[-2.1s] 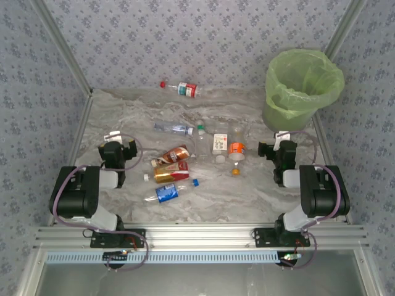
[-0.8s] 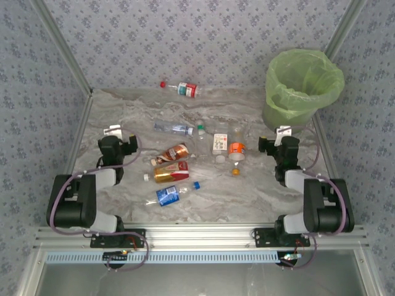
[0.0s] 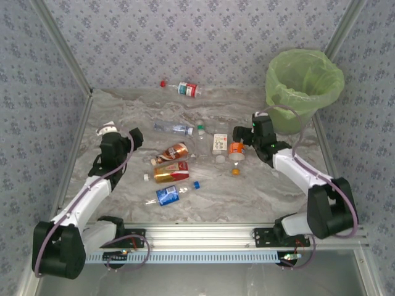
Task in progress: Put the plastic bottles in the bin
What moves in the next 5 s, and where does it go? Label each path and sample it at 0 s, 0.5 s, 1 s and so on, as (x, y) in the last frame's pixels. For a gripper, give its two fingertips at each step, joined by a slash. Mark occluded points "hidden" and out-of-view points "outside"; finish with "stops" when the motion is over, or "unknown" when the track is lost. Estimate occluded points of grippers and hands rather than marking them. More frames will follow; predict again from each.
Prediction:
clear bottle with orange label: (236, 149) (237, 149) (241, 148) (242, 148) (243, 148) (244, 147) (252, 125) (286, 82) (300, 61) (297, 65) (296, 80)
robot's left gripper: (115, 140)/(134, 130) (119, 156)/(137, 145) (125, 157)/(142, 145) (125, 158)/(142, 146) (130, 148)/(147, 136) (138, 137)/(155, 126) (145, 142)/(161, 132) (151, 138)/(166, 130) (153, 137)/(169, 129) stops
robot's right gripper: (238, 131)/(259, 134) (233, 138)/(253, 141) (236, 135)/(253, 138) (238, 138)/(254, 141) (242, 142)/(255, 146) (244, 129)/(257, 132) (241, 100)/(256, 101) (284, 52)/(300, 55) (308, 29)/(326, 31) (291, 43)/(307, 41) (287, 77)/(301, 76)

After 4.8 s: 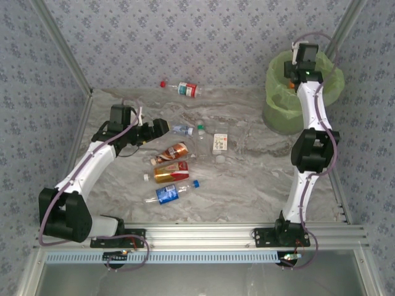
clear bottle with orange label: (296, 77) (296, 84) (296, 88) hidden hidden hidden hidden hidden hidden hidden hidden
clear bottle with blue label and cap: (170, 193) (170, 193) (170, 194) (170, 194) (170, 194) (170, 194) (170, 194) (170, 194) (175, 193) (187, 185) (199, 176)
robot's left gripper: (153, 136)/(168, 128) (152, 136)/(168, 128) (152, 136)/(167, 128) (150, 137)/(166, 129) (143, 145)/(160, 134) (137, 154)/(154, 141) (148, 176)/(170, 173) (155, 189)/(176, 199) (161, 194)/(179, 204) (171, 198)/(182, 205) (187, 188)/(195, 195)
robot's right gripper: (291, 66)/(306, 65) (286, 74)/(300, 74) (286, 72)/(304, 72) (288, 67)/(312, 69) (281, 69)/(307, 73) (227, 111)/(249, 106) (235, 127)/(258, 127) (238, 125)/(260, 126) (240, 125)/(262, 127) (241, 127)/(264, 130) (242, 129)/(265, 132)

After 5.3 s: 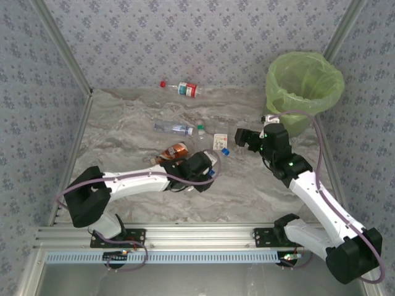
clear bottle with blue label and cap: (206, 171) (219, 156) (226, 152) (228, 152) (233, 145) (246, 121) (272, 89) (303, 76) hidden hidden hidden
robot's left gripper: (201, 174)/(209, 180) (216, 154)/(223, 159) (223, 154)/(230, 160) (223, 154)/(230, 161) (217, 145)/(232, 157) (185, 129)/(203, 137) (153, 132)/(175, 130) (144, 142)/(164, 137) (141, 141)/(161, 135) stops
robot's right gripper: (240, 131)/(262, 135) (233, 129)/(251, 134) (235, 128)/(246, 133) (238, 128)/(243, 131) (243, 125)/(249, 126) (259, 96)/(266, 96) (283, 69)/(291, 69) (322, 43)/(333, 43) (309, 58)/(317, 58) (301, 68)/(315, 66) (290, 70)/(314, 69)

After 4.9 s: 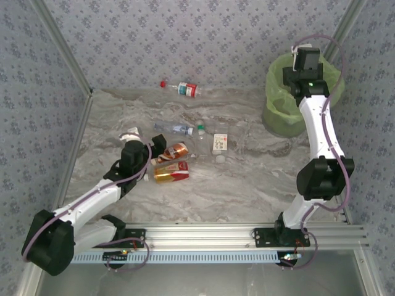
clear bottle with red label and cap: (185, 89) (185, 89) (185, 89) (185, 89) (185, 89) (185, 89) (185, 88) (185, 90) (176, 95) stops
robot's left gripper: (141, 143)/(160, 136) (140, 145)/(158, 137) (138, 139)/(154, 128) (135, 121)/(149, 110) (144, 95)/(156, 85) (151, 82)/(162, 72) (161, 82)/(172, 76) (164, 88)/(174, 82) (169, 110)/(179, 103) (166, 109)/(182, 103) (165, 109)/(182, 107)
robot's right gripper: (293, 72)/(314, 70) (278, 62)/(306, 61) (232, 75)/(256, 72) (207, 90)/(225, 90) (205, 80)/(219, 85) (203, 84)/(213, 93) (193, 85)/(203, 94) (192, 91)/(203, 96) (183, 100)/(196, 103) (187, 98)/(202, 101) (193, 106)/(208, 109)

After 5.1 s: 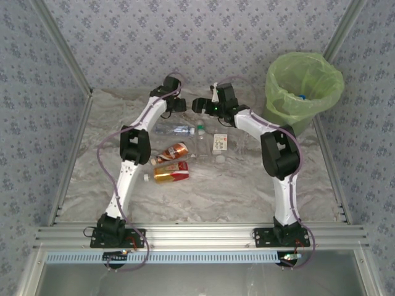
clear bottle with red label and cap: (175, 97) (178, 103) (180, 108) (185, 116) (192, 127) (197, 134) (199, 135) (208, 136) (226, 131) (251, 105) (277, 78)
robot's left gripper: (166, 110)/(181, 108) (169, 112)/(179, 112) (173, 116)/(183, 115) (185, 137)/(193, 138) (190, 146)/(196, 148) (195, 151)/(201, 153) (195, 149)/(202, 152) (192, 143)/(202, 149) (172, 134)/(189, 137) (162, 134)/(180, 134) (161, 137)/(180, 136)
robot's right gripper: (195, 105)/(210, 107) (210, 102)/(229, 104) (217, 109)/(236, 116) (212, 116)/(227, 124) (206, 116)/(219, 124) (196, 115)/(206, 121) (197, 119)/(204, 122) (205, 117)/(211, 120) (228, 111)/(236, 112) (252, 82)/(261, 83) (285, 55)/(297, 57)

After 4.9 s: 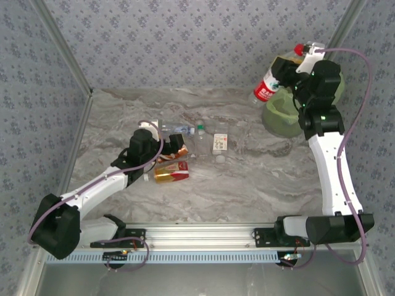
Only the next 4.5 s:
clear bottle with red label and cap: (273, 80) (296, 72) (301, 72) hidden hidden hidden hidden (299, 95) stops
bottle with red and gold label: (169, 173) (169, 173) (169, 173) (169, 173) (169, 173) (169, 173) (169, 173) (174, 174) (177, 175) (178, 176)
robot's left gripper: (161, 136)/(180, 135) (161, 137)/(179, 136) (161, 139)/(180, 138) (161, 140)/(180, 138) (161, 141)/(180, 139) (158, 143)/(177, 141) (146, 157)/(167, 152) (153, 171)/(172, 166) (158, 182)/(178, 181) (160, 175)/(181, 177)
robot's right gripper: (279, 58)/(290, 60) (303, 45)/(317, 47) (295, 52)/(309, 50) (296, 64)/(314, 60) (287, 66)/(310, 62) (282, 66)/(309, 64) (272, 81)/(298, 83) (238, 111)/(261, 110) (227, 114)/(250, 112) (226, 116)/(248, 113)

